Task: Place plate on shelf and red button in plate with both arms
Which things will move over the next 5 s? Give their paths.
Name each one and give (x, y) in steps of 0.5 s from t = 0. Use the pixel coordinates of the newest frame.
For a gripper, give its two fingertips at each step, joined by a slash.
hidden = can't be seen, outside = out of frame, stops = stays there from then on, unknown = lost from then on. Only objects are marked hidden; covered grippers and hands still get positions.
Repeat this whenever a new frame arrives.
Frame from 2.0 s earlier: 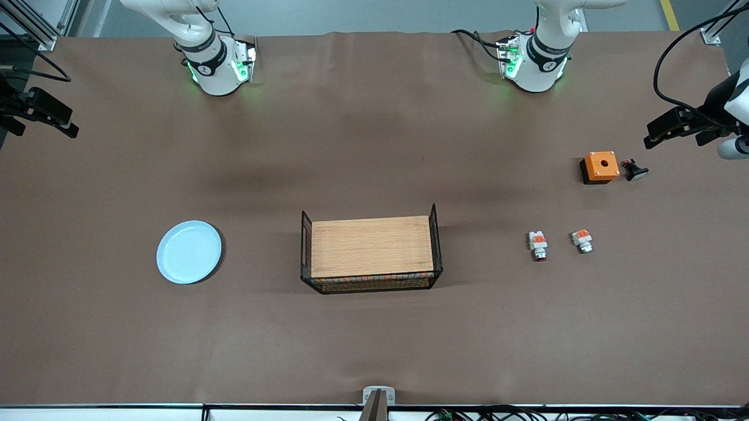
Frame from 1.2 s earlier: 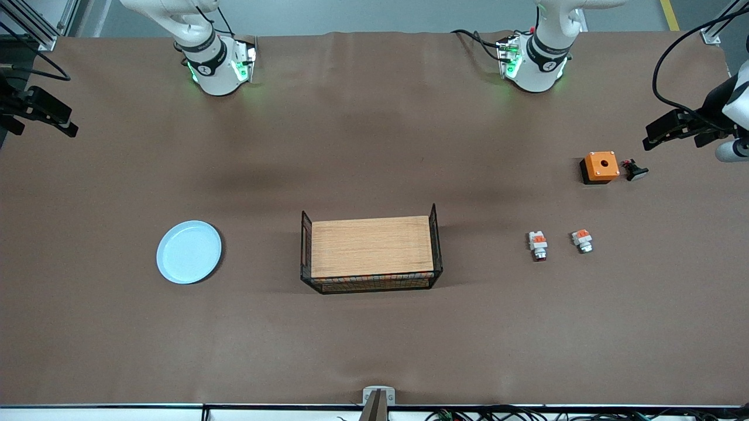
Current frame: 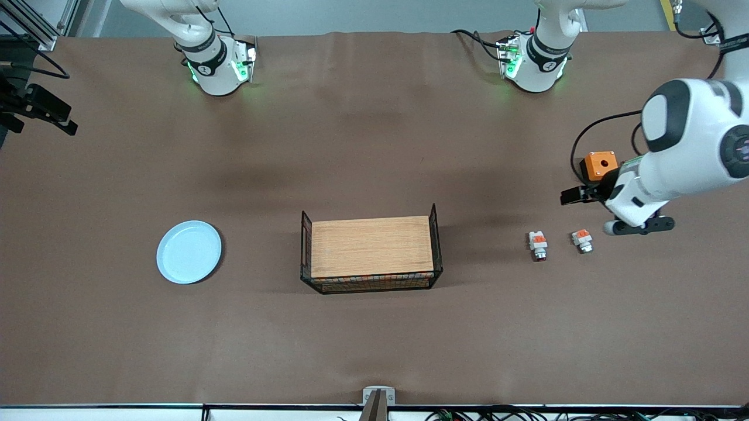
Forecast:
light blue plate: (190, 251) (190, 251) (190, 251) (190, 251) (190, 251) (190, 251) (190, 251) (189, 251) (182, 249) (176, 246) (173, 220)
red push button: (537, 244) (537, 244) (537, 244) (537, 244) (537, 244) (537, 244) (537, 245) (539, 246) (542, 248) (546, 251) (561, 249)
robot's left gripper: (563, 202)/(597, 198) (538, 226)/(569, 223) (531, 241)/(561, 238) (526, 243)/(556, 241) (526, 245)/(552, 243) (531, 245)/(544, 244) (531, 246)/(544, 245) (532, 246)/(545, 245) (532, 247)/(545, 246) (536, 252)/(549, 250) (552, 248)/(567, 247)
robot's right gripper: (24, 129)/(74, 131) (30, 136)/(79, 139) (57, 168)/(101, 171) (53, 194)/(94, 199) (108, 227)/(140, 230) (135, 246)/(165, 247) (145, 250)/(173, 251) (155, 250)/(170, 251) (161, 252)/(162, 252) (147, 243)/(148, 243) (133, 202)/(134, 203)

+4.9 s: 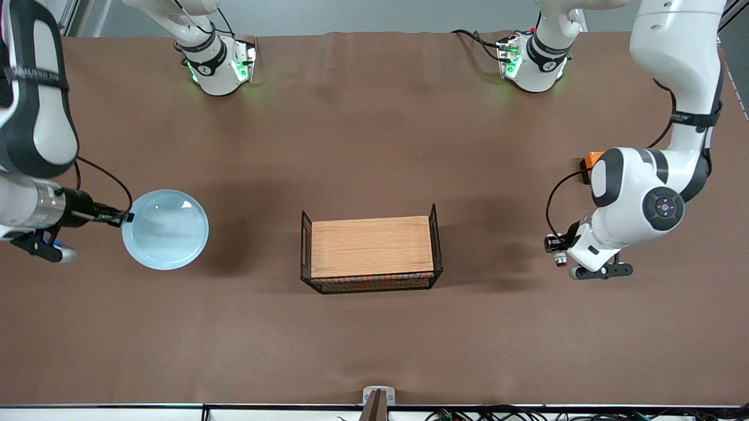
light blue plate: (165, 229) (196, 193) (261, 182) (314, 203) (351, 219) (369, 231) (370, 237) stops
red push button: (558, 249) (571, 248) (579, 240) (579, 240) (579, 240) (579, 240) (579, 240) (579, 240) (579, 239) (577, 228) (532, 206)
robot's left gripper: (549, 249)/(563, 248) (560, 247)/(575, 245) (566, 238)/(582, 236) (567, 238)/(582, 236) (566, 238)/(582, 236) (567, 238)/(582, 236) (566, 238)/(582, 236) (568, 238)/(583, 236) (567, 239)/(582, 236) (571, 226)/(587, 223) (520, 205)/(537, 200)
robot's right gripper: (130, 216)/(131, 216) (164, 164)/(165, 165) (242, 143)/(243, 144) (310, 163)/(310, 165) (355, 180)/(355, 181) (372, 193)/(372, 195) (373, 202)/(372, 203) (371, 203)/(371, 209) (374, 192)/(372, 221) (352, 187)/(355, 223) (265, 179)/(289, 213)

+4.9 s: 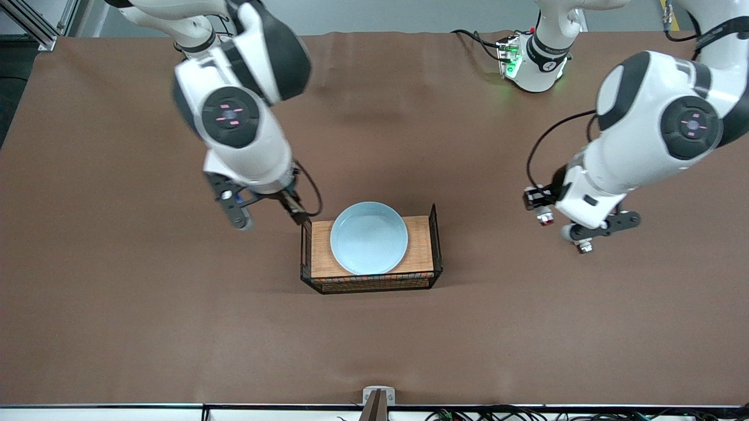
red push button: (541, 207) (461, 200) (418, 219) (386, 235) (366, 239) (367, 243) (371, 248) (373, 251) stops
robot's left gripper: (528, 206)/(545, 202) (454, 202)/(470, 196) (409, 224)/(420, 213) (381, 246)/(384, 230) (359, 251)/(359, 235) (362, 255)/(362, 240) (366, 258)/(366, 243) (369, 260)/(369, 245) (373, 272)/(374, 238) (411, 277)/(410, 238) (477, 260)/(494, 226)
robot's right gripper: (279, 180)/(300, 214) (149, 185)/(185, 209) (52, 185)/(94, 196) (52, 188)/(95, 197) (62, 193)/(104, 201) (68, 195)/(110, 202) (58, 190)/(102, 197) (54, 156)/(98, 168) (43, 153)/(90, 163) (37, 151)/(85, 157) (22, 143)/(70, 146)

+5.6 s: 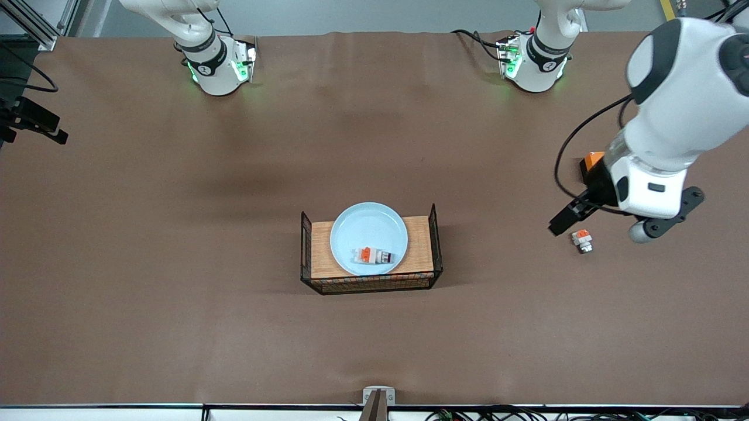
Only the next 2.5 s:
robot's left gripper: (554, 230)/(585, 208) (616, 191)/(658, 180) (647, 173)/(690, 169) (640, 182)/(684, 180) (645, 181)/(689, 178) (652, 168)/(697, 166)

